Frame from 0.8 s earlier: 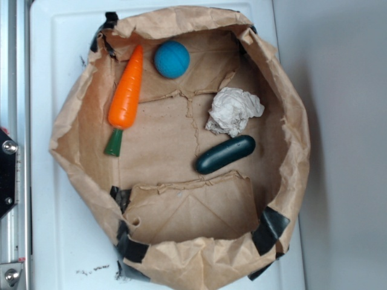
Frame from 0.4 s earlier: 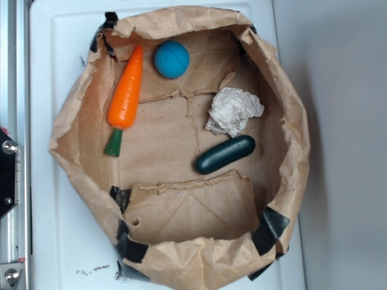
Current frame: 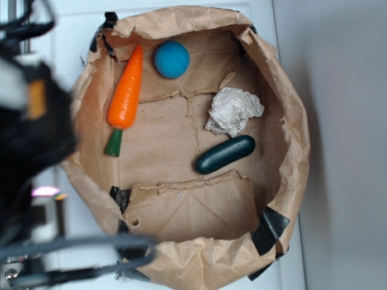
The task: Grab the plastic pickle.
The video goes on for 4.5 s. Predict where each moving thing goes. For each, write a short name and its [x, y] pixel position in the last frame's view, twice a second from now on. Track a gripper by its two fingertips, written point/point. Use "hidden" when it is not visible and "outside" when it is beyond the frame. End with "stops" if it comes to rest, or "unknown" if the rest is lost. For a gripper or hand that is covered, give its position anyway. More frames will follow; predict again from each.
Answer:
crumpled white paper: [234, 111] [234, 111] [234, 111] [234, 111] [234, 111] hidden hidden [245, 106] stops
black robot gripper: [53, 202]/[53, 118] [150, 171]/[147, 100] [169, 164]/[166, 97] [173, 165]/[170, 98] [198, 166]/[195, 109] [231, 167]/[227, 119] [243, 167]/[237, 122] [238, 173]/[226, 131] [234, 171]/[221, 141] [228, 167]/[219, 141]

